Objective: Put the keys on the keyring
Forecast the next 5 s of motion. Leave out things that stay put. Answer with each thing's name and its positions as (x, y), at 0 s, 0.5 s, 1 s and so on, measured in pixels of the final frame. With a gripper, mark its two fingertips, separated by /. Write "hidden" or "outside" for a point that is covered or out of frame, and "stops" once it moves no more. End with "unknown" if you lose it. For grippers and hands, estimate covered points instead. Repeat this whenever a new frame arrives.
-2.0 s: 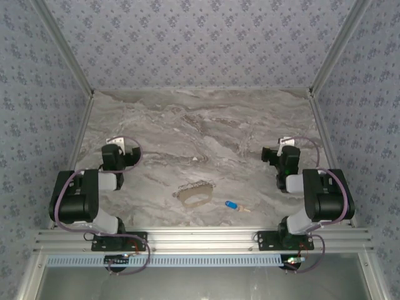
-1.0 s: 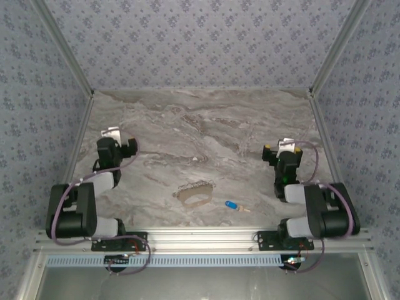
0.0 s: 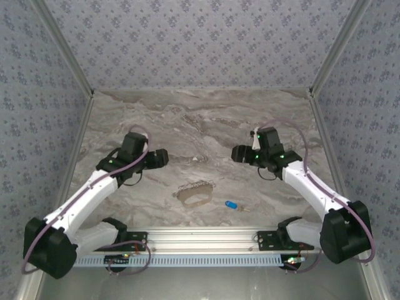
robot's left gripper: (147, 158)/(164, 156) (172, 168)/(185, 169) (199, 172)/(207, 175) (208, 182)/(212, 185) (210, 182)/(214, 185) (210, 183)/(214, 186) (211, 184)/(214, 185) (211, 185)/(214, 187) (212, 186)/(212, 186) (212, 177)/(212, 177) (204, 146)/(204, 146)
robot's right gripper: (234, 154)/(249, 157) (225, 176)/(238, 176) (234, 175)/(246, 178) (241, 174)/(252, 178) (242, 176)/(253, 181) (242, 176)/(254, 180) (243, 175)/(254, 180) (244, 176)/(255, 181) (244, 176)/(255, 181) (241, 168)/(251, 173) (235, 144)/(242, 150)

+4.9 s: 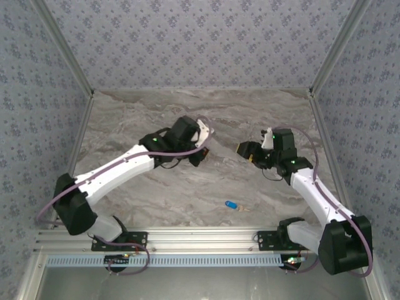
metal key organizer with rings: hidden hidden (201, 130) (215, 119) (216, 119) (216, 118) (217, 117) (219, 115) (219, 113) (214, 121) (215, 119)
robot's left gripper: (206, 152)/(206, 152) (201, 127)/(201, 127) (205, 110)/(205, 110) (209, 105)/(209, 105) (212, 104)/(212, 104) (213, 100)/(213, 100) stops
robot's right gripper: (236, 150)/(244, 156) (224, 119)/(230, 123) (220, 105)/(224, 108) (217, 97)/(218, 98) (215, 97)/(216, 99) (218, 98)/(219, 99) (218, 99)/(218, 99) (218, 98)/(218, 98) (218, 95)/(217, 96) stops

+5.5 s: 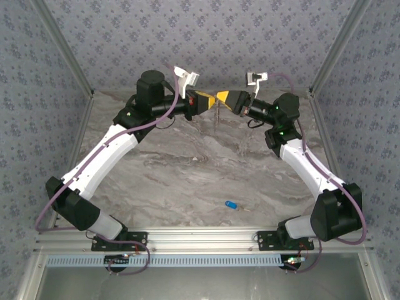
metal key organizer with rings: (217, 118) (214, 118) (214, 118) (215, 119) (216, 118) (216, 124) (216, 131) (211, 127) (204, 124) (198, 130) (201, 130)
robot's left gripper: (214, 100)/(214, 100) (213, 99)/(214, 99) (215, 98)/(215, 98) (216, 99)/(216, 99) (217, 99)/(217, 99) (217, 100)/(217, 100) (214, 109)/(214, 109) (209, 107)/(209, 107) (200, 106)/(200, 106) (195, 110)/(196, 110) (195, 111)/(195, 111)
robot's right gripper: (218, 95)/(218, 95) (217, 96)/(217, 96) (218, 95)/(218, 95) (219, 96)/(219, 96) (220, 95)/(220, 95) (220, 95)/(220, 95) (242, 88)/(242, 92) (244, 110)/(248, 116) (241, 179)/(250, 183) (244, 204)/(252, 204) (235, 207)/(241, 205)

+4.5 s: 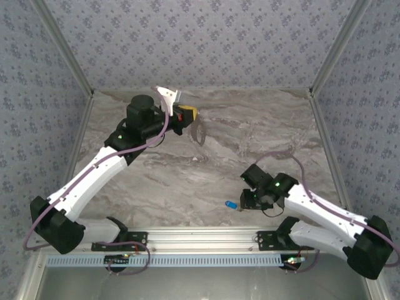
metal key organizer with rings: (198, 130) (201, 130) (198, 128) (199, 129) (198, 129) (199, 131) (198, 133) (198, 132) (203, 126) (209, 117) (211, 116)
key with blue tag: (236, 206) (236, 206) (236, 206) (236, 206) hidden hidden hidden hidden hidden (235, 115) (229, 109)
robot's left gripper: (195, 110)/(196, 110) (195, 111)/(195, 111) (195, 111)/(195, 111) (195, 111)/(195, 111) (195, 112)/(195, 112) (195, 112)/(195, 112) (194, 113)/(194, 113) (194, 113)/(194, 113) (200, 102)/(200, 102) (210, 95)/(210, 95) (214, 93)/(214, 93)
robot's right gripper: (244, 204)/(252, 204) (235, 207)/(241, 205) (234, 209)/(240, 207) (236, 207)/(238, 206) (233, 206)/(237, 204) (233, 206)/(236, 205) (233, 207)/(236, 206) (235, 192)/(236, 192) (239, 136)/(240, 136) (238, 105)/(238, 105) (229, 94)/(229, 94)

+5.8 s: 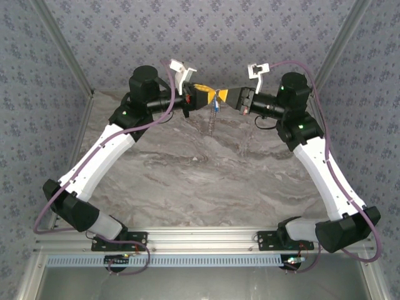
robot's left gripper: (214, 93)/(214, 93) (214, 93)/(214, 93) (214, 92)/(214, 92) (213, 91)/(213, 91) (214, 90)/(214, 90) (214, 87)/(214, 87) stops
robot's right gripper: (220, 94)/(220, 93) (223, 93)/(223, 93) (220, 95)/(220, 95) (218, 99)/(218, 99) (222, 98)/(223, 99) (231, 83)/(231, 85) (219, 81)/(219, 82) (216, 82)/(216, 83) (216, 85)/(215, 87) (222, 83)/(221, 85) (219, 85)/(219, 87)

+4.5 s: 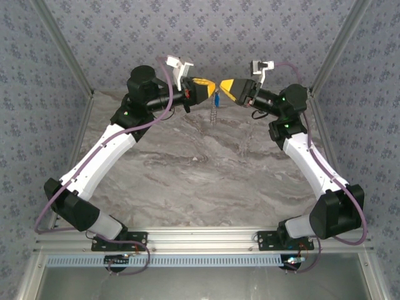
metal key organizer with rings: (214, 109) (212, 110) (213, 111) (216, 113) (219, 115) (216, 119) (211, 119) stops
key with blue tag: (217, 99) (218, 100) (219, 101) (221, 103) (225, 107) (217, 115) (215, 113) stops
robot's left gripper: (214, 85)/(214, 85) (214, 85)/(214, 85) (214, 85)/(214, 85) (202, 78)/(208, 83) (196, 81)/(202, 89) (202, 92)/(205, 96) (207, 94)/(209, 98) (209, 97)/(210, 99) stops
robot's right gripper: (222, 83)/(221, 85) (219, 85)/(219, 87) (217, 87)/(217, 87) (223, 90)/(223, 90) (231, 94)/(231, 94) (219, 102)/(219, 102) (214, 100)/(214, 100) stops

